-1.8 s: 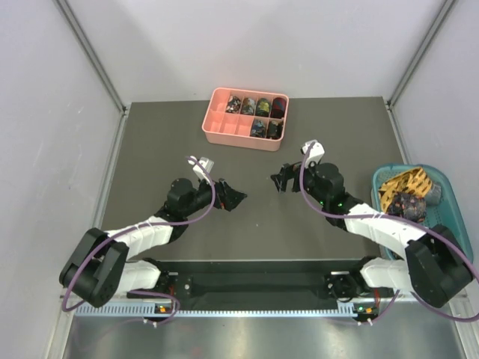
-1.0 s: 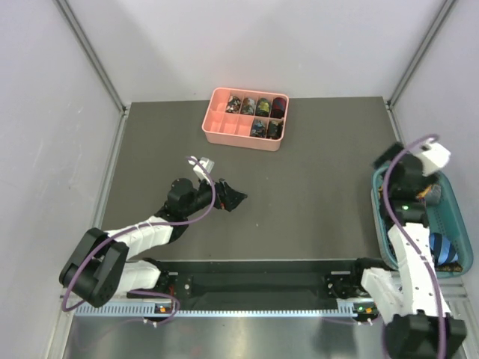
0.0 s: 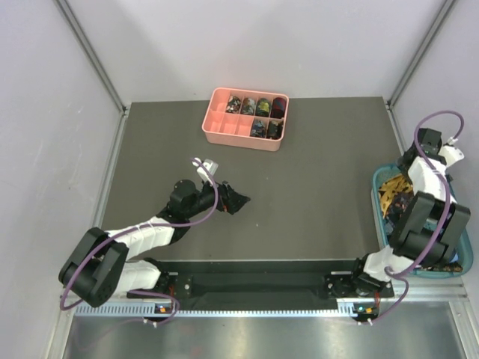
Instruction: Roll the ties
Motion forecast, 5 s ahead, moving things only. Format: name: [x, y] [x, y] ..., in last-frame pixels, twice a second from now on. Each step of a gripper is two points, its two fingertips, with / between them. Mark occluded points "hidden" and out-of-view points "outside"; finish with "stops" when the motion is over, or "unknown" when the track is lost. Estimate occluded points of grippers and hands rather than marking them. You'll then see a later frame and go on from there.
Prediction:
yellow patterned tie: [404, 185] [395, 180] [339, 155] [283, 153] [281, 191] [283, 191] [285, 185] [276, 190] [251, 206] [236, 210] [250, 205]
robot's left gripper: [235, 190]/[250, 197] [236, 190]/[251, 198] [234, 189]/[251, 197] [214, 177]/[234, 182] [220, 186]/[240, 193] [251, 190]/[267, 205] [271, 190]/[283, 201] [271, 171]/[271, 171] [233, 163]/[233, 163] [232, 165]/[232, 165] [270, 159]/[282, 168]
robot's right gripper: [406, 172]/[422, 193] [415, 178]/[416, 179] [376, 132]/[377, 132] [294, 151]/[295, 151] [288, 188]/[290, 187] [290, 188]/[292, 188] [291, 183]/[293, 182] [296, 197]/[297, 196] [262, 214]/[280, 206] [265, 203]/[277, 197] [309, 174]/[332, 177]

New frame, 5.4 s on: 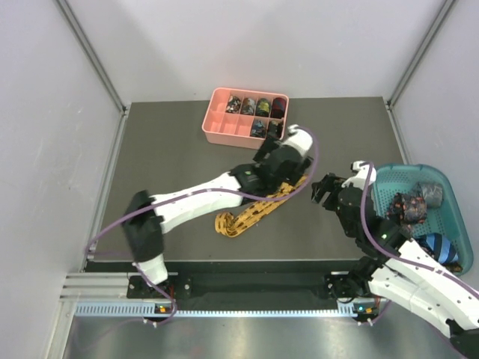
yellow patterned tie: [264, 201] [266, 200] [266, 200] [266, 200] [267, 199] [269, 198] [271, 197] [279, 194] stops
robot's left gripper: [268, 150]/[292, 165] [208, 190]/[235, 196] [205, 204]/[231, 205] [209, 203]/[234, 204] [216, 205]/[239, 209] [222, 217]/[236, 220] [227, 221]/[230, 221] [229, 221]/[230, 221] stops
robot's right gripper: [315, 183]/[336, 187] [293, 190]/[312, 188] [276, 187]/[293, 187] [276, 177]/[291, 181] [286, 176]/[301, 181] [278, 173]/[290, 178] [288, 163]/[297, 168] [301, 152]/[313, 154] [284, 181]/[297, 175] [264, 187]/[276, 178] [265, 185]/[267, 184]

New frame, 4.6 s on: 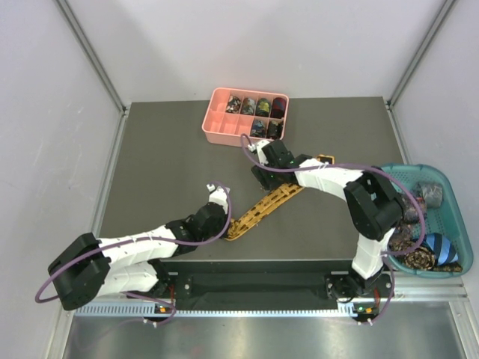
yellow patterned tie: [281, 194] [281, 194] [283, 194] [283, 194] [283, 194] [284, 193] [286, 192] [299, 187] [308, 182] [305, 186] [304, 188]
robot's left gripper: [230, 224]/[230, 224] [230, 224]/[230, 224] [230, 224]/[230, 224] [230, 224]/[231, 224] [230, 223]/[230, 223] [229, 222]/[229, 222] [226, 219]/[229, 220] [238, 191]/[251, 195] [246, 213]/[256, 217] [220, 223]/[226, 224] [223, 221]/[236, 225]
robot's right gripper: [263, 188]/[275, 179] [266, 184]/[267, 184] [308, 154]/[313, 153] [315, 154]/[336, 159] [313, 174]/[322, 178] [315, 173]/[321, 176] [324, 166]/[324, 166] [347, 149]/[347, 149] [351, 148]/[351, 148] stops

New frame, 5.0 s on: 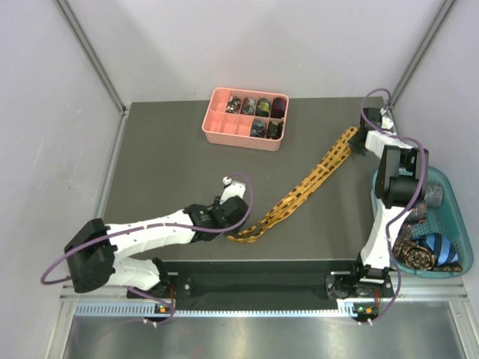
robot's left gripper: [223, 221]/[236, 225] [238, 224]/[246, 230] [238, 231]/[243, 236] [230, 233]/[236, 237] [230, 228]/[230, 228] [236, 227]/[244, 233] [242, 238]/[253, 247] [232, 219]/[249, 227] [237, 214]/[252, 220] [240, 223]/[254, 229] [247, 233]/[258, 238]
robot's right gripper: [353, 149]/[354, 150] [353, 149]/[354, 150] [353, 149]/[354, 149] [353, 145]/[354, 145] [350, 139]/[350, 139] [350, 132]/[350, 132] [349, 126]/[354, 134] [337, 131]/[355, 147] [294, 180]/[317, 190] [280, 183]/[304, 192] [276, 192]/[300, 200]

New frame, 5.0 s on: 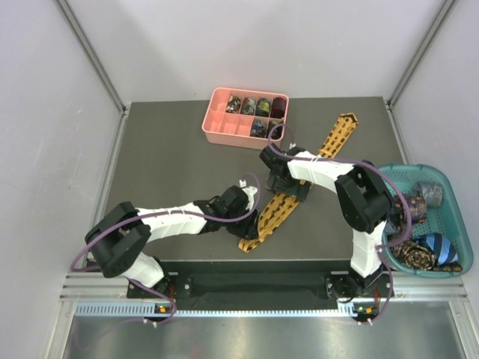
yellow patterned tie: [304, 180] [305, 178] [305, 178] [314, 166] [322, 156] stops
robot's left gripper: [247, 232]/[258, 237] [248, 238]/[257, 244] [240, 235]/[251, 241] [228, 219]/[242, 223] [226, 218]/[240, 222] [221, 215]/[235, 219] [218, 210]/[233, 214] [220, 211]/[235, 215] [220, 212]/[235, 216] [211, 206]/[227, 208] [206, 206]/[222, 207]
robot's right gripper: [276, 192]/[300, 199] [281, 198]/[296, 205] [284, 201]/[294, 205] [284, 186]/[292, 191] [294, 168]/[310, 176] [285, 182]/[308, 187] [272, 198]/[276, 196] [268, 206]/[268, 206] [265, 210]/[266, 210] [255, 215]/[262, 209] [257, 224]/[263, 218]

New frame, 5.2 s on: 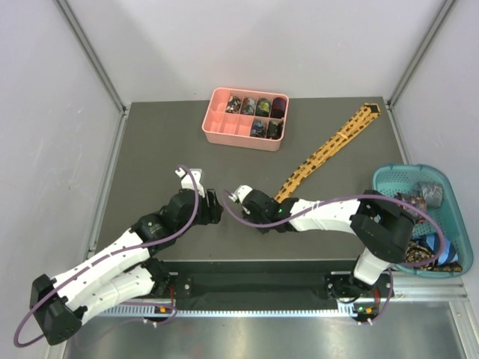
robot's left gripper: [206, 207]/[222, 208] [210, 210]/[226, 212] [223, 213]/[237, 218] [233, 212]/[247, 221] [243, 210]/[253, 220] [249, 206]/[259, 216] [251, 208]/[259, 218] [253, 210]/[262, 222] [239, 195]/[258, 211] [242, 196]/[261, 213] [246, 203]/[262, 220]
robot's right gripper: [258, 225]/[260, 222] [255, 224]/[255, 223] [243, 219]/[244, 219] [250, 216]/[250, 215] [256, 211]/[256, 211] stops

